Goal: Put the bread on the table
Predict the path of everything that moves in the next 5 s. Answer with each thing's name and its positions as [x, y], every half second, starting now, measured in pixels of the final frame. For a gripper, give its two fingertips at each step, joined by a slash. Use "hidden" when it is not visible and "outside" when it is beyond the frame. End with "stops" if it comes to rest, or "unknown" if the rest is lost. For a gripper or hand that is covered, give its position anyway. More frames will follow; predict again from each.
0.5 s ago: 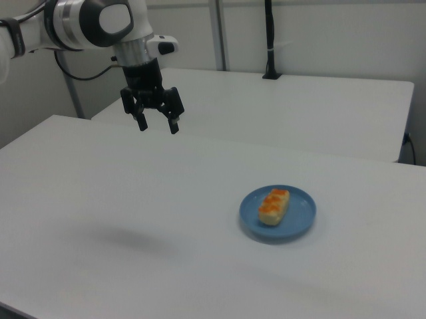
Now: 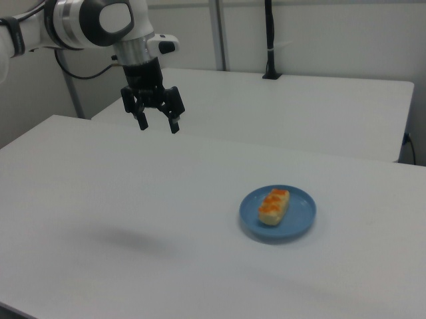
golden bread loaf: [274, 207] [274, 207] [274, 207] [274, 207] [274, 207] [274, 207] [274, 207] [274, 207] [274, 206] [274, 206] [268, 217]
gripper: [176, 132]/[147, 129] [176, 132]/[147, 129] [176, 132]/[148, 129] [176, 132]/[147, 130] [176, 133]/[147, 130] [207, 148]/[177, 145] [268, 186]/[238, 180] [289, 206]/[259, 201] [290, 211]/[260, 206] [281, 208]/[269, 206] [284, 199]/[275, 198]

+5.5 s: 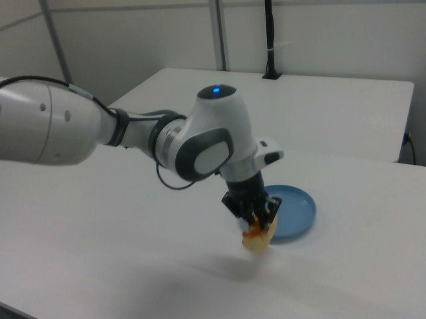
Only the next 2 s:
golden bread loaf: [260, 232] [253, 252] [249, 265] stops
gripper: [268, 230]/[257, 228] [260, 261]/[245, 258] [266, 258]/[232, 251] [232, 192]/[201, 187] [177, 147]/[150, 143]

